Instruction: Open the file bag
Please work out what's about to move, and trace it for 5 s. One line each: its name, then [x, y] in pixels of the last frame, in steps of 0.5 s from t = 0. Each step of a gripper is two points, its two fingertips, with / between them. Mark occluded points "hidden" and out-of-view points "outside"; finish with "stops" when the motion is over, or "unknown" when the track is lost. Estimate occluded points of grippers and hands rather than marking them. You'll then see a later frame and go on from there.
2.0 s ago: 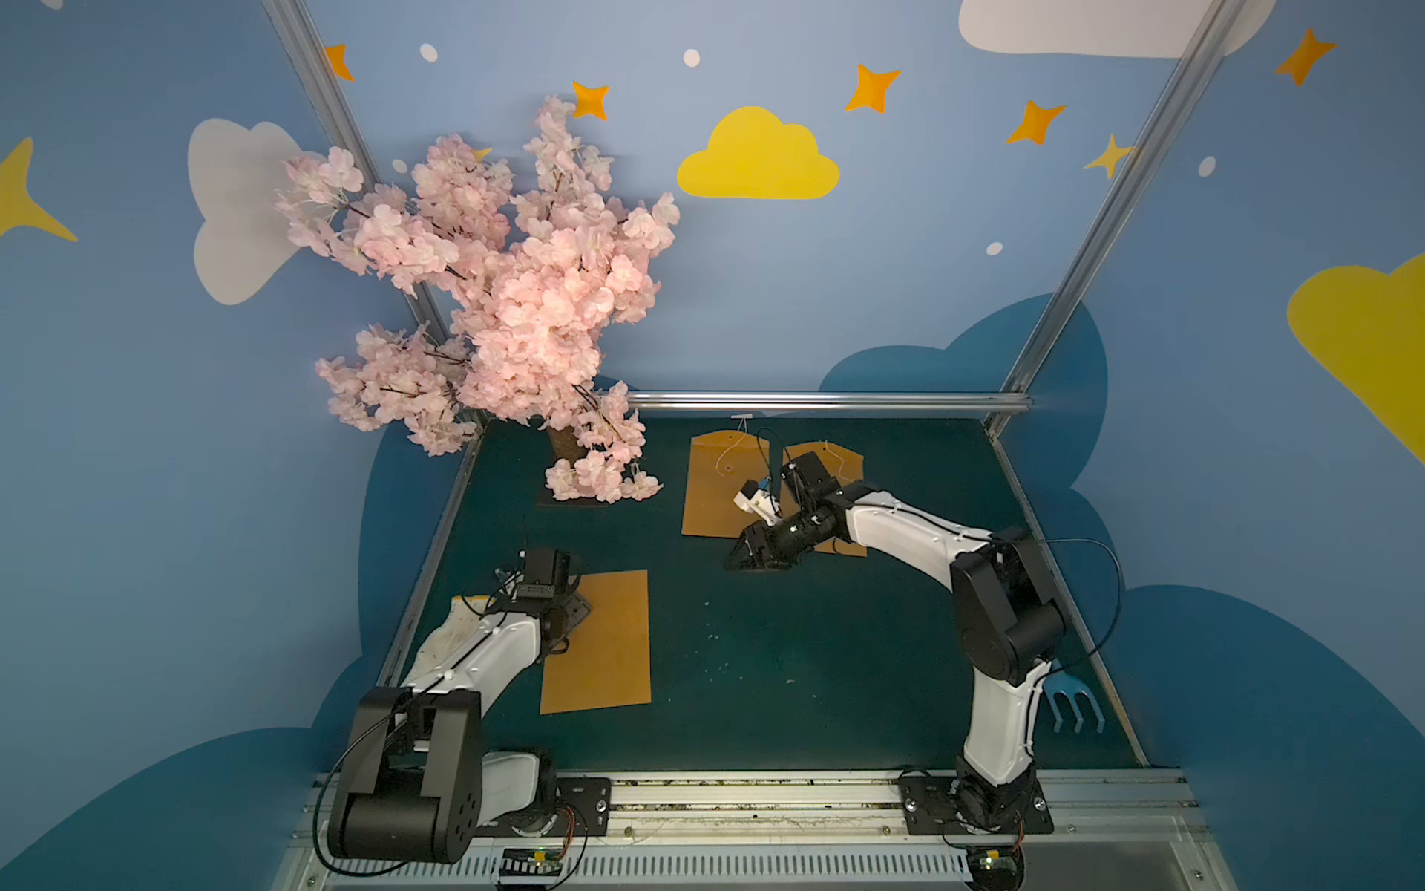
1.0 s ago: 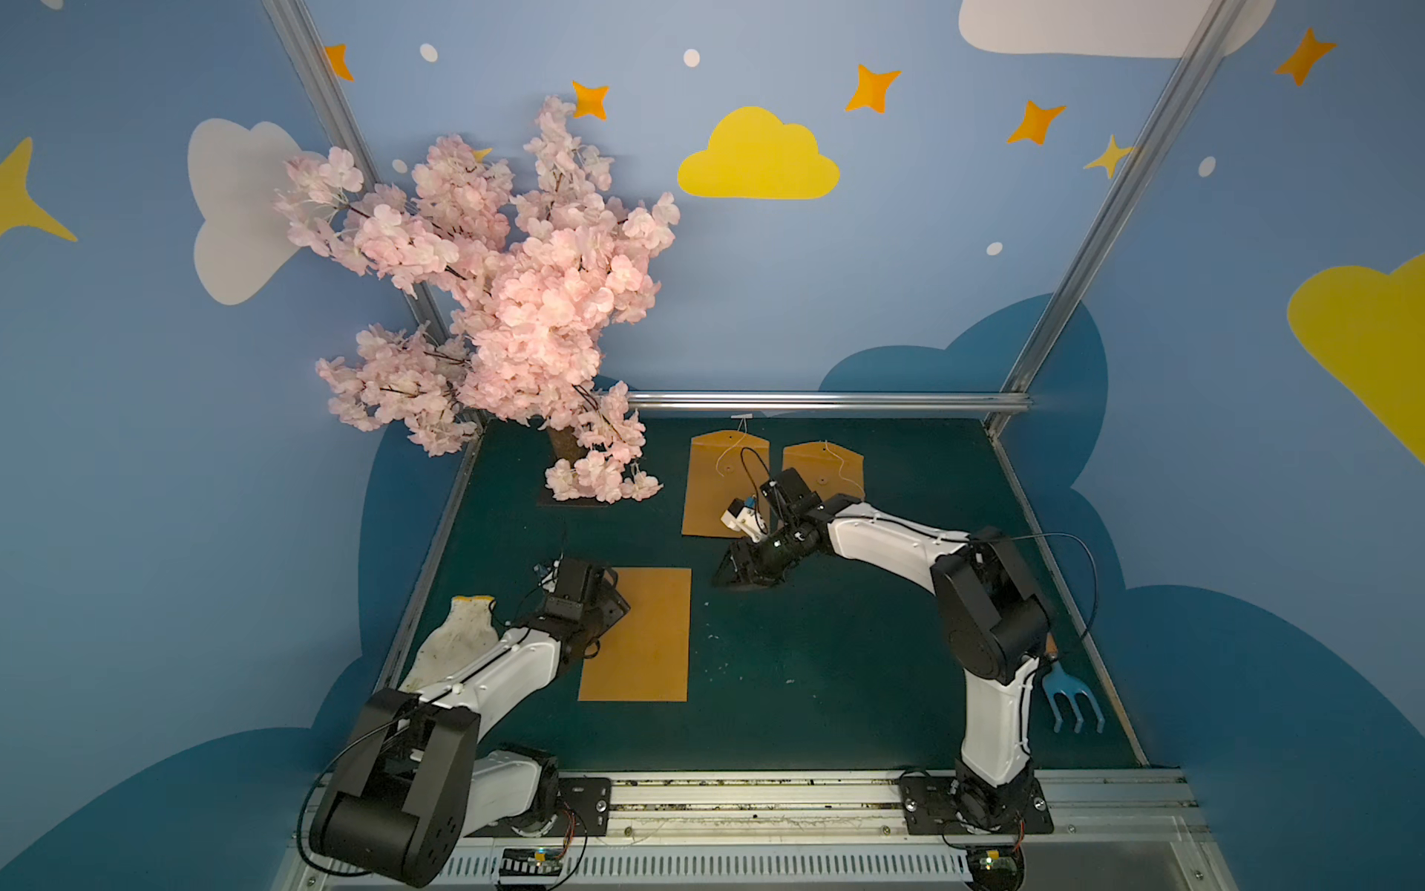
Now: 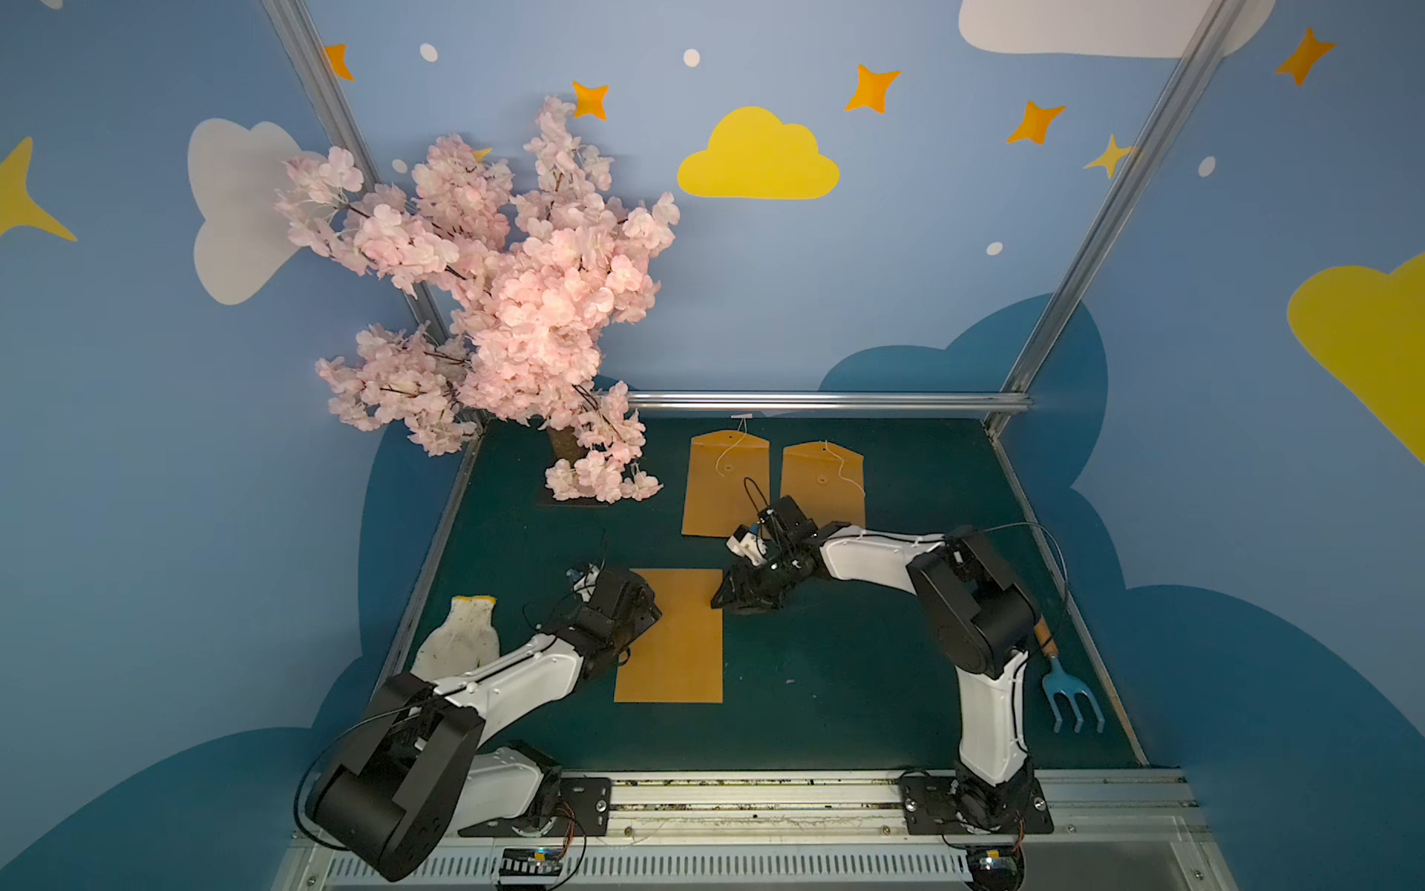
brown paper file bag: [670, 635] [673, 635] [675, 633] [675, 633] [675, 628] [672, 624] [672, 626] [690, 609] [707, 593] [723, 576] [727, 565]
left gripper: [655, 617]/[646, 606] [657, 617]/[648, 606] [659, 617]/[650, 606] [659, 617]/[650, 606] [661, 615]/[652, 604] [666, 610]/[657, 599] [666, 610]/[657, 599] [678, 594]/[671, 589] [690, 577]/[685, 579] [698, 563]/[696, 569] [690, 560]/[688, 565]
right gripper: [710, 601]/[717, 608] [706, 597]/[715, 606] [708, 595]/[715, 601] [710, 595]/[715, 600] [708, 586]/[715, 593] [690, 595]/[710, 604] [704, 606]/[712, 610] [722, 589]/[728, 594] [740, 572]/[744, 577] [757, 556]/[759, 561] [762, 546]/[765, 551]

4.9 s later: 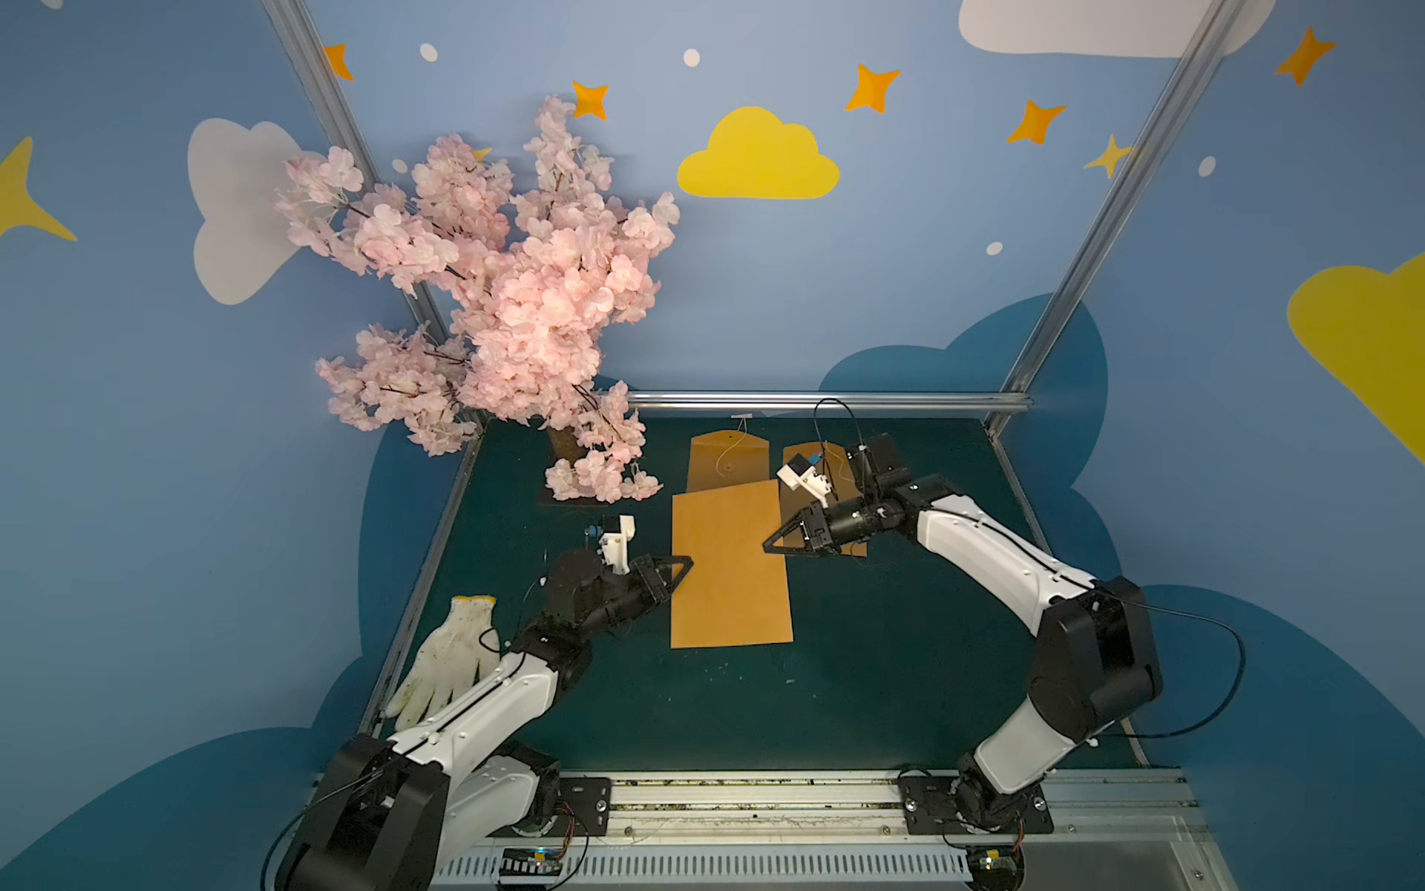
brown paper file bag: [728, 566] [721, 564] [695, 559] [692, 558] [690, 561] [690, 563] [695, 564] [728, 550] [746, 569] stops
left gripper: [692, 561]/[690, 566] [681, 557]/[679, 561] [661, 552]/[661, 557] [657, 553]/[657, 558] [656, 556]/[656, 561] [656, 557]/[654, 564] [667, 567]/[657, 576] [692, 566]/[681, 577] [718, 534]/[701, 553] [750, 505]/[719, 521] [760, 502]/[729, 518]
right gripper: [764, 546]/[766, 550] [757, 546]/[764, 552] [753, 566]/[762, 577] [753, 562]/[763, 576] [734, 576]/[749, 589] [730, 584]/[740, 593] [736, 584]/[740, 588] [761, 570]/[764, 575] [780, 589]/[782, 593] stops

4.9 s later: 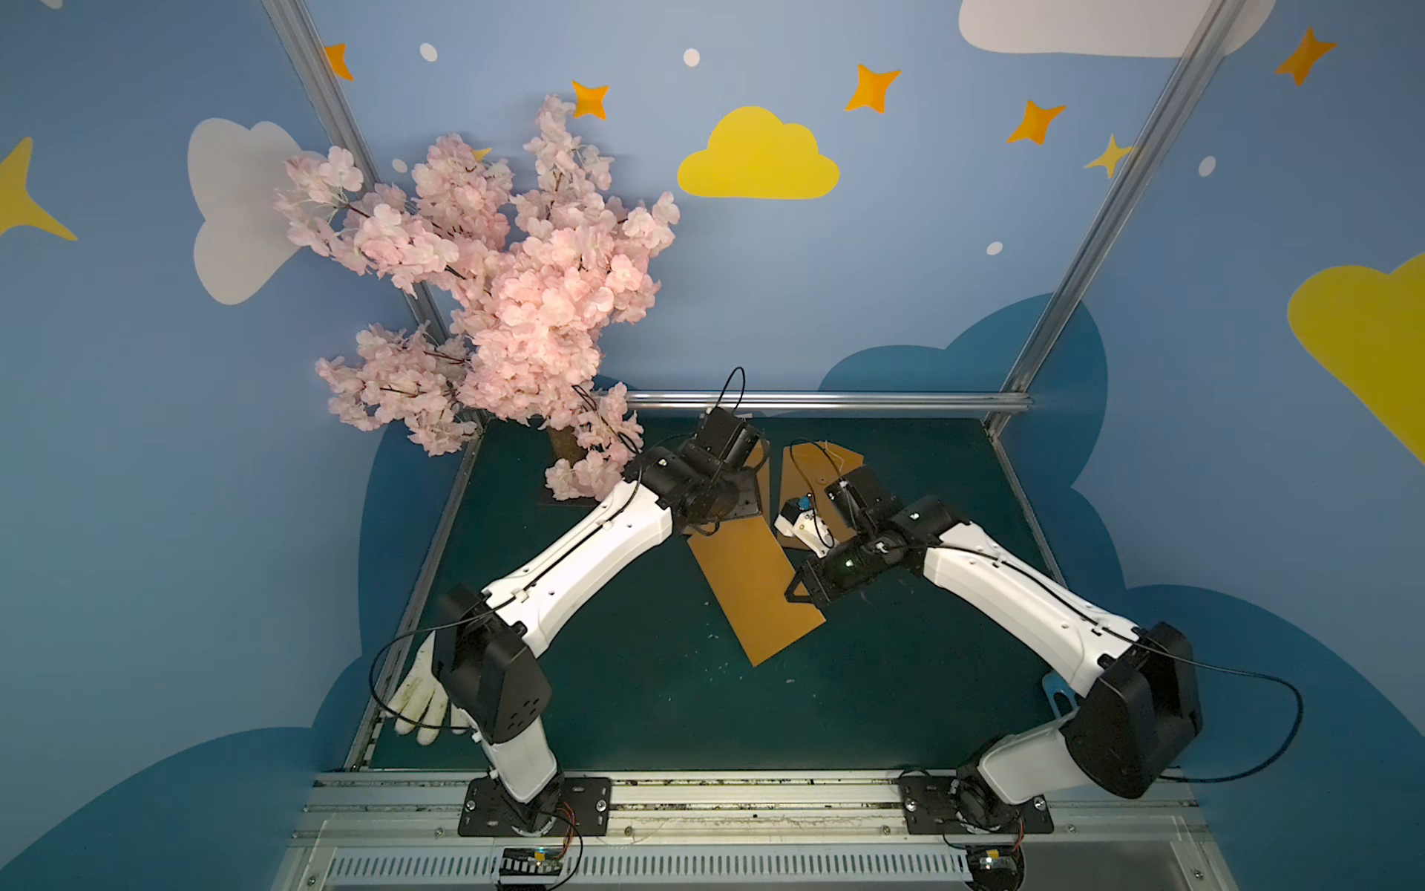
brown paper file bag: [750, 570] [752, 565] [754, 559] [760, 552] [768, 544] [776, 538] [770, 535] [770, 542] [786, 546] stops
left gripper: [759, 503]/[728, 519] [763, 498]/[734, 512] [765, 492]/[738, 505] [764, 490]/[742, 501] [762, 490]/[746, 497] [750, 490]/[746, 492] [739, 487]/[736, 490] [731, 493]/[729, 497] [733, 495]/[733, 499] [741, 499]/[741, 503] [749, 493]/[743, 502]
right gripper: [786, 595]/[788, 599] [784, 591]/[786, 595] [782, 587]/[784, 592] [782, 581]/[786, 585] [784, 575]/[788, 577] [777, 577]/[794, 588] [796, 569]/[819, 588] [818, 543]/[839, 561] [822, 517]/[835, 528] [817, 521]/[824, 526] [817, 518]/[820, 522]

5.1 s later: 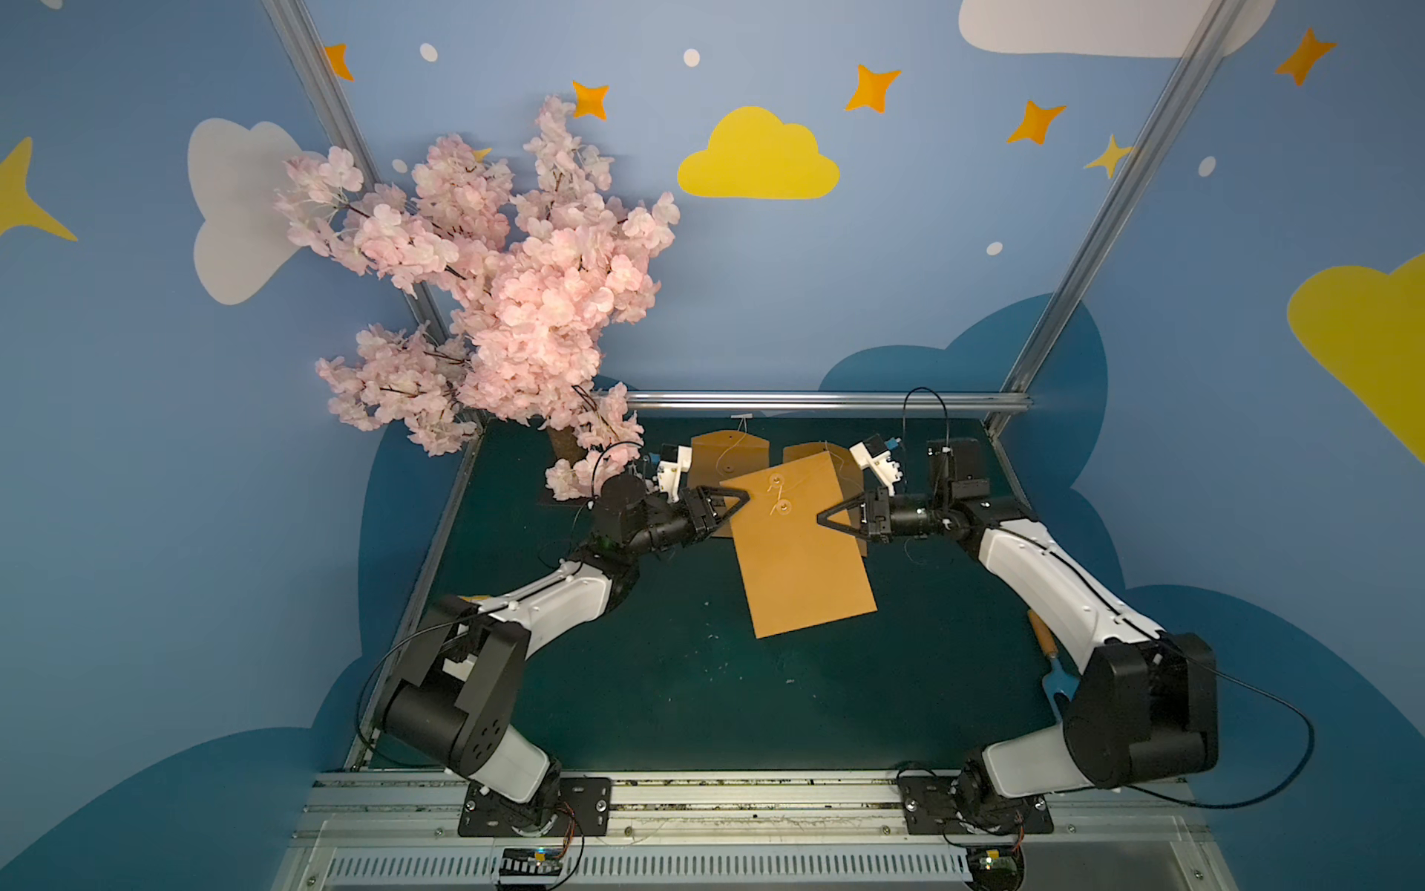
left gripper: [750, 492]/[744, 501] [764, 499]/[755, 508] [764, 501]/[758, 508] [759, 508]/[757, 512] [754, 506]/[752, 511] [750, 507]/[748, 512] [747, 510]/[744, 514] [755, 519]/[753, 523] stops
right gripper: [817, 517]/[819, 521] [815, 510]/[817, 515] [817, 506]/[819, 511] [822, 503]/[826, 510] [831, 505]/[840, 513] [835, 506]/[847, 517] [835, 506]/[848, 520] [795, 510]/[806, 519] [777, 506]/[788, 515] [770, 503]/[779, 510] [767, 505]/[775, 510]

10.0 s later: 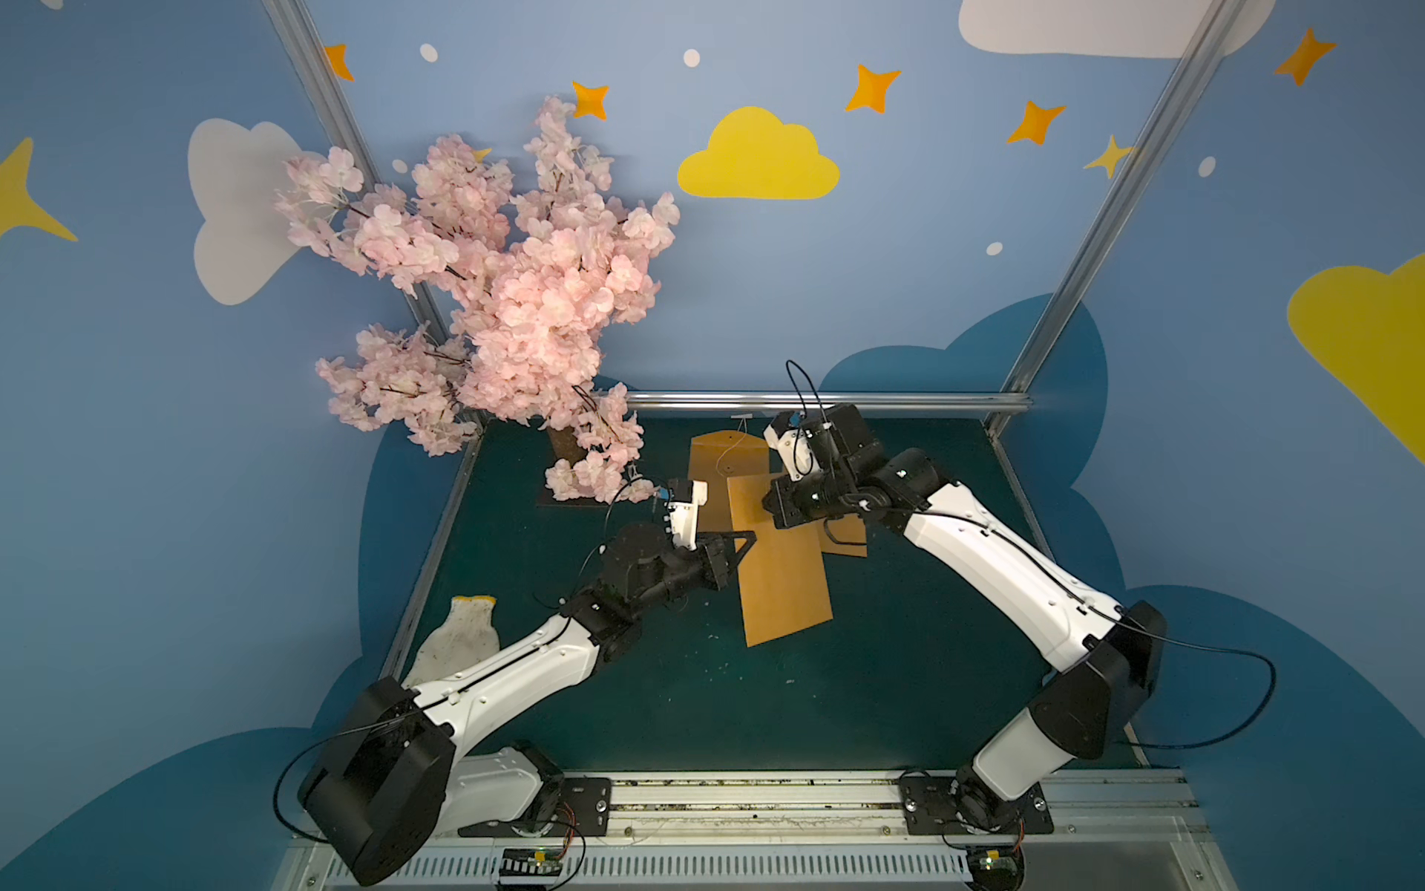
left gripper: [755, 535]/[753, 539] [751, 531]/[749, 536] [747, 527]/[745, 532] [747, 526]/[745, 530] [749, 523]/[747, 529] [753, 519]/[750, 526] [762, 517]/[757, 523] [762, 512]/[753, 523] [741, 498]/[737, 506] [730, 491]/[729, 496] [735, 490]/[733, 495]
right gripper: [762, 501]/[764, 506] [774, 499]/[778, 506] [809, 500]/[818, 510] [819, 503]/[832, 514] [818, 502]/[827, 511] [810, 501]/[817, 508] [808, 501]/[810, 506] [806, 510]/[808, 515] [811, 516]/[815, 523] [826, 518]/[836, 528] [810, 512]/[824, 521]

